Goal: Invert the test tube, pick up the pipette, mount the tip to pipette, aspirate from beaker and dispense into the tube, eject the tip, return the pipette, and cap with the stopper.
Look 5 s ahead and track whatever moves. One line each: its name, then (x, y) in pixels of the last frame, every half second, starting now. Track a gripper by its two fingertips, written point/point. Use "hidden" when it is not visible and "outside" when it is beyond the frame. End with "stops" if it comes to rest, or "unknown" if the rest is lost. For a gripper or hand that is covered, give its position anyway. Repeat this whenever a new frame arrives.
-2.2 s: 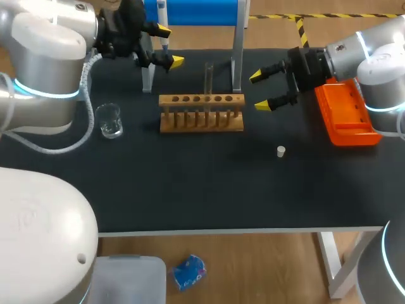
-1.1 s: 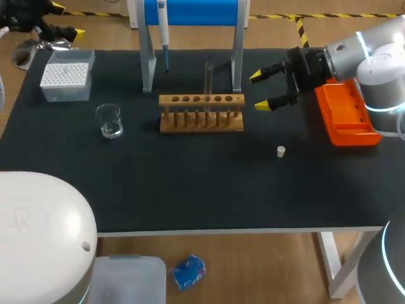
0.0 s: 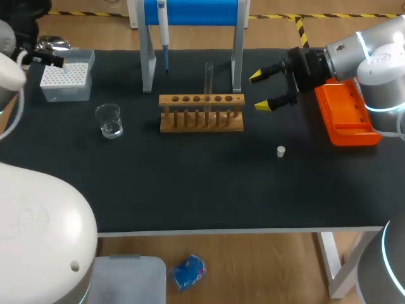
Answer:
robot's left gripper: (37, 55)/(62, 62) (41, 56)/(68, 62) (51, 70)/(78, 72) (50, 70)/(78, 71) (49, 67)/(76, 69) (52, 68)/(79, 70) (57, 68)/(76, 69) (59, 67)/(74, 68) (60, 67)/(73, 67) (64, 69)/(68, 69) (63, 67)/(65, 68)

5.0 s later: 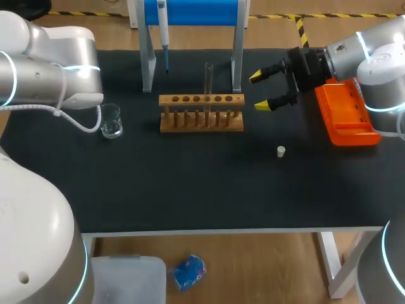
small translucent blue pipette tip: hidden hidden hidden hidden hidden hidden (104, 51) (127, 68) (148, 76) (170, 81) (181, 86)
robot's left gripper: (63, 67)/(65, 68) (61, 58)/(63, 58) (61, 42)/(63, 43) (56, 35)/(58, 36) (77, 39)/(79, 40) (88, 44)/(90, 45) (88, 41)/(90, 43) (126, 60)/(127, 62) (145, 64)/(146, 65) (172, 73)/(172, 75) (175, 74)/(175, 76)

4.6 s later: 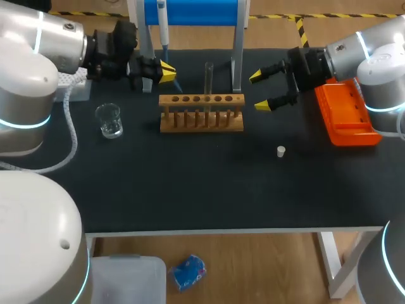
small translucent blue pipette tip: (175, 82) (182, 88) (199, 93) (209, 96) stops
robot's left gripper: (174, 73)/(175, 74) (175, 74)/(175, 76) (205, 86)/(205, 88) (213, 87)/(213, 89) (212, 88)/(213, 90) stops
robot's right gripper: (253, 107)/(248, 84) (253, 107)/(248, 84) (253, 107)/(248, 84) (253, 107)/(248, 84) (253, 107)/(248, 84) (253, 107)/(248, 84) (253, 106)/(248, 82) (234, 110)/(230, 84) (218, 118)/(215, 93) (206, 115)/(201, 92) (198, 109)/(194, 94)

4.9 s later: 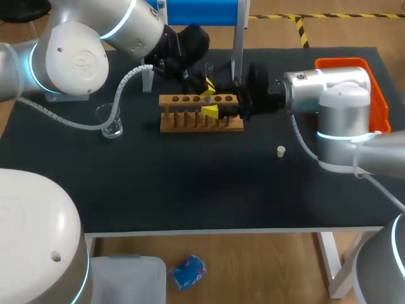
small translucent blue pipette tip: (208, 98) (208, 98) (209, 98) (217, 98) (233, 100) (256, 105) stops
robot's left gripper: (213, 91)/(213, 92) (213, 91)/(213, 92) (212, 90)/(213, 92) (211, 83)/(215, 99) (210, 79)/(216, 104) (210, 79)/(216, 104) (210, 79)/(216, 104) (198, 69)/(204, 96) (136, 40)/(141, 64) (129, 37)/(133, 60) (131, 38)/(148, 54)
robot's right gripper: (199, 110)/(195, 93) (197, 103)/(196, 96) (197, 101)/(197, 100) (198, 101)/(198, 99) (222, 103)/(221, 102) (246, 107)/(245, 106) stops

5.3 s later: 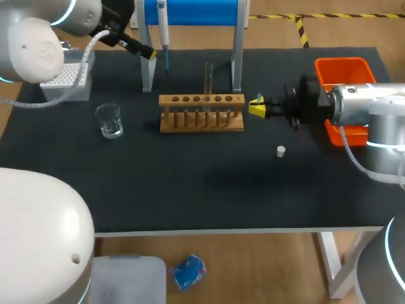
robot's left gripper: (130, 40)/(153, 54) (133, 38)/(157, 52) (139, 37)/(167, 46) (144, 27)/(174, 33) (148, 26)/(178, 29) (152, 19)/(181, 20) (150, 19)/(180, 19) (149, 17)/(178, 17) (151, 13)/(180, 12) stops

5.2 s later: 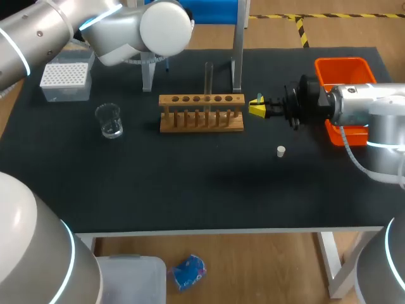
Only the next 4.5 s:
white pipette with blue shaft: (164, 29) (164, 29) (163, 27) (162, 20) (161, 12) (152, 9) (142, 12) (143, 23) (149, 37) (153, 39)
robot's left gripper: (150, 12)/(179, 11) (157, 12)/(171, 12) (157, 13)/(165, 13) outside outside outside outside (151, 1)/(156, 4) (153, 22)/(157, 26) (157, 24)/(161, 29)

